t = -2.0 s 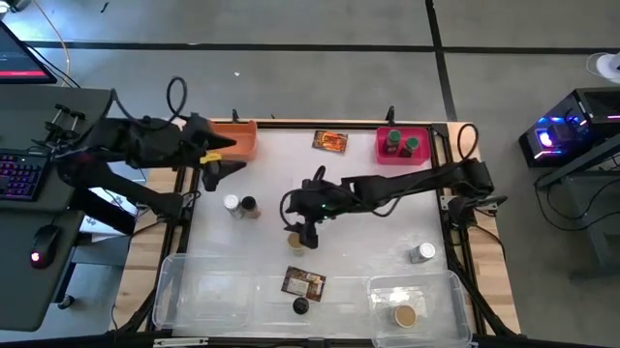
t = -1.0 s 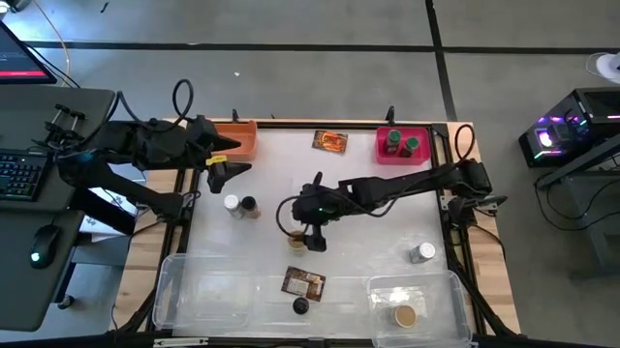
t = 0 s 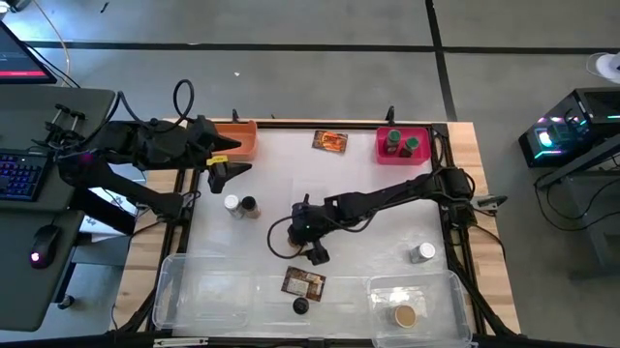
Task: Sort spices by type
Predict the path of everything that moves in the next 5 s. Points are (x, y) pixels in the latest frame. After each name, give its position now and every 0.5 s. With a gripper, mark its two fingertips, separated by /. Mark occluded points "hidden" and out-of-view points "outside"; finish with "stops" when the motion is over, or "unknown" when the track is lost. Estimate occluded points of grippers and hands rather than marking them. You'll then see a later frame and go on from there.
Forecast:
spice jar with tan lid: (297, 244) (322, 247) (347, 250) (372, 253) (391, 268) (410, 284) (434, 304) (428, 317) (417, 308) (416, 305) (415, 301)
robot's left gripper: (242, 144)/(251, 165) (242, 144)/(251, 165) (240, 138)/(250, 160) (240, 138)/(251, 159) (240, 138)/(251, 159) (240, 137)/(252, 158) (243, 137)/(255, 158) (241, 130)/(254, 150) stops
robot's right gripper: (298, 254)/(291, 232) (296, 245)/(291, 226) (322, 235)/(313, 212) (402, 266)/(377, 235) (414, 289)/(390, 256) (393, 272)/(392, 256) (426, 295)/(435, 280) (420, 305)/(433, 294) (410, 303)/(421, 290) (412, 296)/(424, 283) (413, 299)/(426, 288)

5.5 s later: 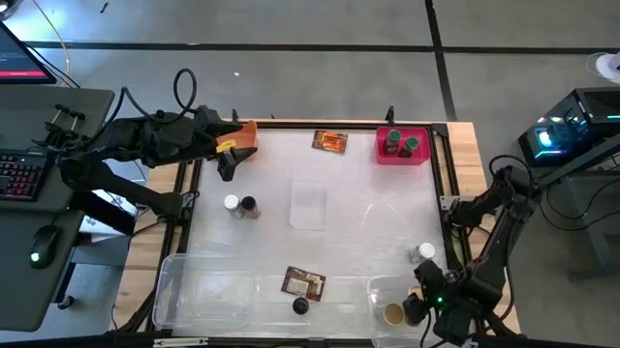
spice jar with tan lid: (415, 298) (414, 297) (412, 295) (407, 289) (404, 285) (405, 282) (403, 278) stops
clear plastic container: (418, 309) (418, 309) (417, 309) (417, 307) (416, 304) (416, 300) stops
robot's left gripper: (244, 126)/(257, 147) (244, 126)/(257, 147) (244, 126)/(257, 147) (244, 126)/(257, 147) (244, 126)/(257, 147) (244, 126)/(257, 147) (244, 126)/(257, 147) (244, 126)/(257, 147) (244, 125)/(256, 148) (240, 141)/(249, 163) (231, 156)/(241, 178)
robot's right gripper: (408, 302)/(423, 293) (408, 304)/(424, 295) (403, 300)/(419, 290) (400, 291)/(415, 281) (391, 289)/(406, 278) (400, 284)/(414, 272) (395, 280)/(408, 267) (394, 284)/(413, 267) (403, 291)/(421, 268) (364, 208)/(387, 191) (353, 182)/(376, 167)

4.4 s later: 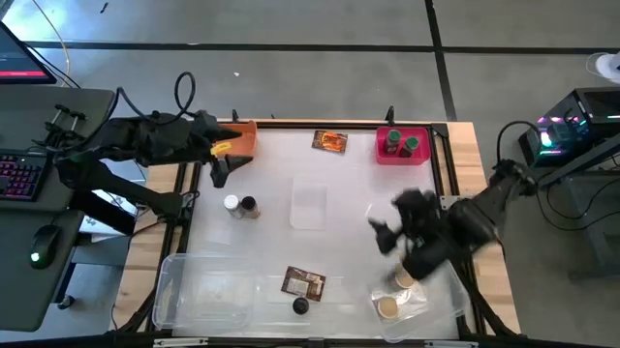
robot's left gripper: (242, 135)/(252, 157) (231, 157)/(241, 178) (230, 157)/(241, 179) (242, 164)/(248, 188) (229, 189)/(232, 211) (230, 189)/(228, 212) (231, 192)/(230, 213) (232, 195)/(230, 215) (237, 196)/(231, 216) (234, 201)/(231, 211) (222, 183)/(224, 194)
robot's right gripper: (369, 219)/(391, 201) (353, 186)/(375, 169) (348, 167)/(372, 154) (316, 194)/(327, 172) (350, 217)/(362, 197) (343, 229)/(354, 210) (341, 225)/(354, 206) (341, 223)/(354, 204) stops

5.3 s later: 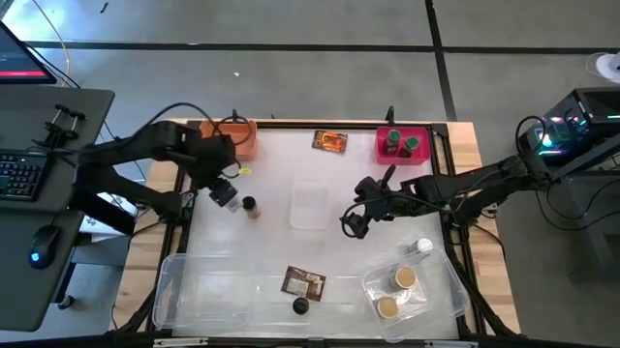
white-capped spice bottle: (228, 196) (259, 206) (243, 193) (162, 168) (202, 138) (241, 108) (236, 104) (233, 104) (224, 126) stops
robot's left gripper: (221, 188)/(228, 195) (248, 211)/(255, 216) (256, 167)/(244, 178) (144, 214)/(121, 226) (92, 254)/(71, 263) (239, 106)/(246, 118) (222, 101)/(232, 108) (223, 97)/(233, 103) (216, 126)/(226, 128) stops
robot's right gripper: (340, 218)/(353, 201) (339, 213)/(353, 196) (339, 214)/(352, 198) (339, 211)/(353, 194) (338, 207)/(353, 191) (340, 213)/(354, 195) (356, 165)/(370, 148) (356, 170)/(370, 154) (360, 148)/(380, 139) (360, 147)/(378, 134) (361, 143)/(380, 131)

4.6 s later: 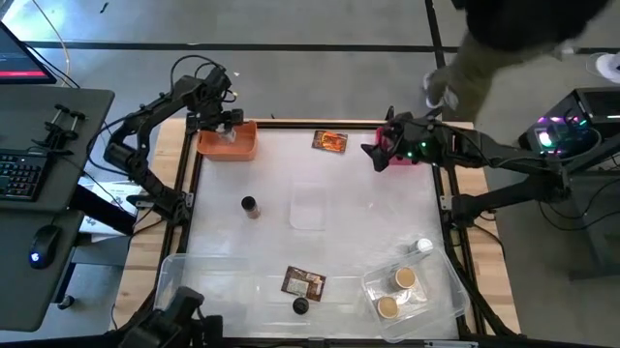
robot's left gripper: (219, 131)/(228, 130) (216, 129)/(226, 128) (213, 130)/(226, 130) (212, 112)/(225, 112) (234, 106)/(246, 107) (275, 107)/(284, 114) (276, 107)/(284, 114) (276, 107)/(284, 114) (270, 115)/(279, 123) stops
robot's right gripper: (361, 146)/(379, 133) (361, 143)/(380, 131) (361, 142)/(380, 131) (361, 142)/(380, 131) (374, 181)/(390, 172) (413, 228)/(438, 222) (414, 249)/(438, 244) (412, 248)/(435, 244) (418, 250)/(433, 247) stops

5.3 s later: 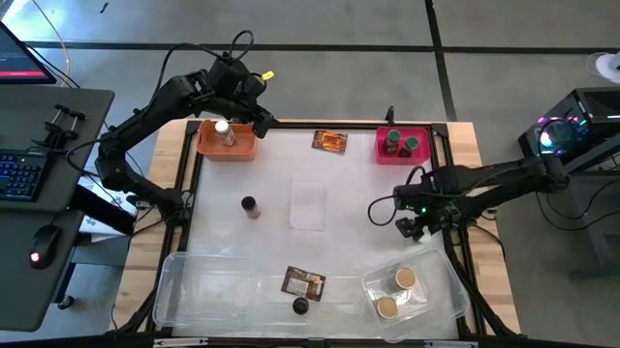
white-capped spice bottle: (422, 233) (380, 197) (337, 161) (329, 159) (326, 158) (326, 158) (326, 158) (326, 158) (324, 154) (305, 134) (275, 106)
robot's left gripper: (270, 115)/(278, 123) (273, 117)/(280, 127) (290, 129)/(294, 142) (307, 113)/(311, 128) (328, 139)/(327, 164) (332, 151)/(329, 176) (332, 147)/(330, 172) (332, 145)/(331, 166) (330, 148)/(329, 160) (307, 123)/(311, 133) (270, 99)/(272, 105)
robot's right gripper: (416, 239)/(428, 235) (371, 181)/(380, 178) (347, 168)/(353, 165) (339, 166)/(344, 162) (335, 163)/(339, 160) (335, 162)/(339, 158) (335, 162)/(339, 158) (335, 162)/(339, 158) (335, 160)/(340, 156) (345, 142)/(348, 136) (344, 143)/(347, 135)

